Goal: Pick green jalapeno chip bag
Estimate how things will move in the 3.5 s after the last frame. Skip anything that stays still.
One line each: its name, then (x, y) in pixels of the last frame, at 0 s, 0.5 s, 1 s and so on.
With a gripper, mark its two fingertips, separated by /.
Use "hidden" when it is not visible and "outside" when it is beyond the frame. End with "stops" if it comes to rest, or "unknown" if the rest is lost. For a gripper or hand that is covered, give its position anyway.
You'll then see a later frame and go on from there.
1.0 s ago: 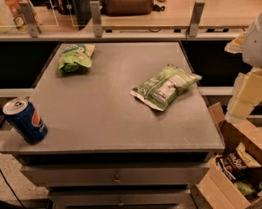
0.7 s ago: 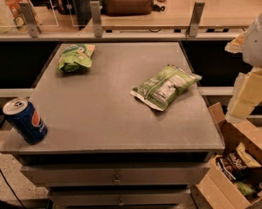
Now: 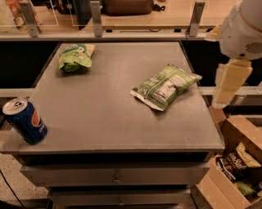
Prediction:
green jalapeno chip bag: (165, 87) (165, 87) (165, 87) (165, 87) (165, 87) (165, 86) (165, 82) (165, 78)
robot gripper: (218, 106)/(206, 38) (205, 98)/(186, 38) (191, 94)/(168, 42) (180, 98)/(156, 54) (175, 101)/(154, 66) (172, 99)/(156, 74) (170, 91)/(157, 71) (168, 83)/(158, 68)

